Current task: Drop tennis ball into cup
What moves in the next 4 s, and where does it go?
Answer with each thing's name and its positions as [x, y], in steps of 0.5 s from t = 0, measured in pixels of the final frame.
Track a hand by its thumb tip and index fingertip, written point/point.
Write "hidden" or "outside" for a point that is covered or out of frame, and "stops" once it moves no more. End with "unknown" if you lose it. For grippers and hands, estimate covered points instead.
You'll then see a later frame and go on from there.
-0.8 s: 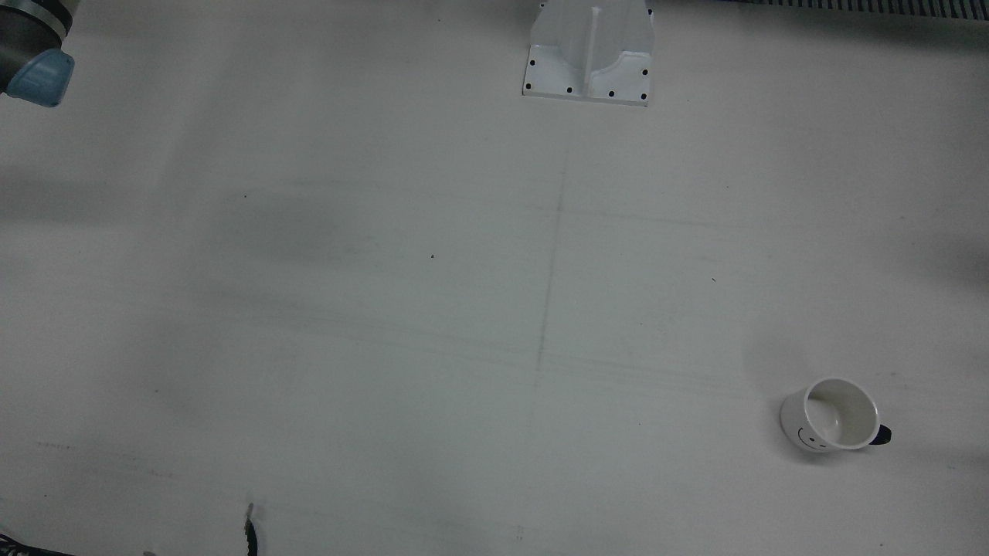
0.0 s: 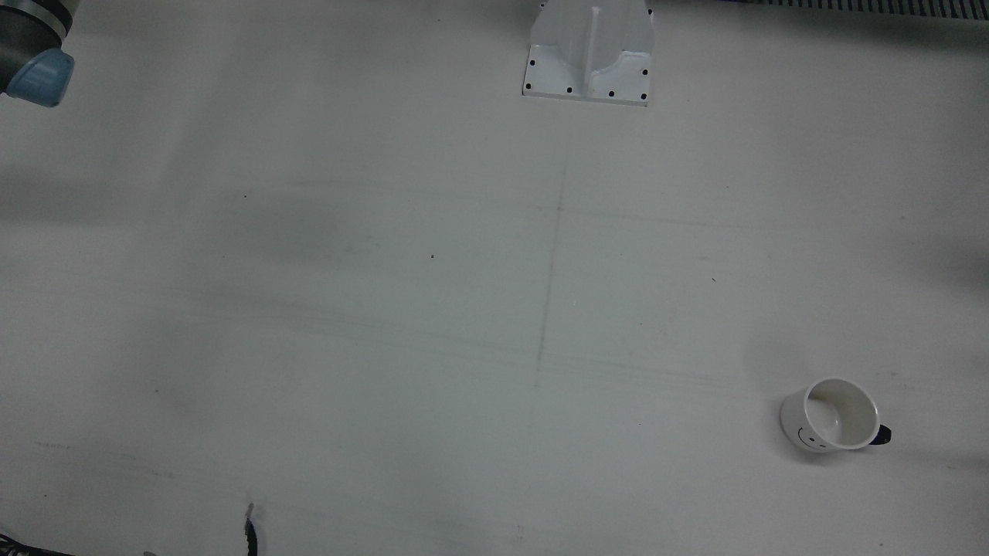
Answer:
yellow tennis ball: hidden hidden hidden [929, 398] [906, 401] [874, 405] [851, 408] [835, 412] [819, 415]
five-fingered robot hand: outside outside outside [853, 352]/[873, 460] [845, 345]/[859, 465] [833, 335]/[838, 471] outside outside outside

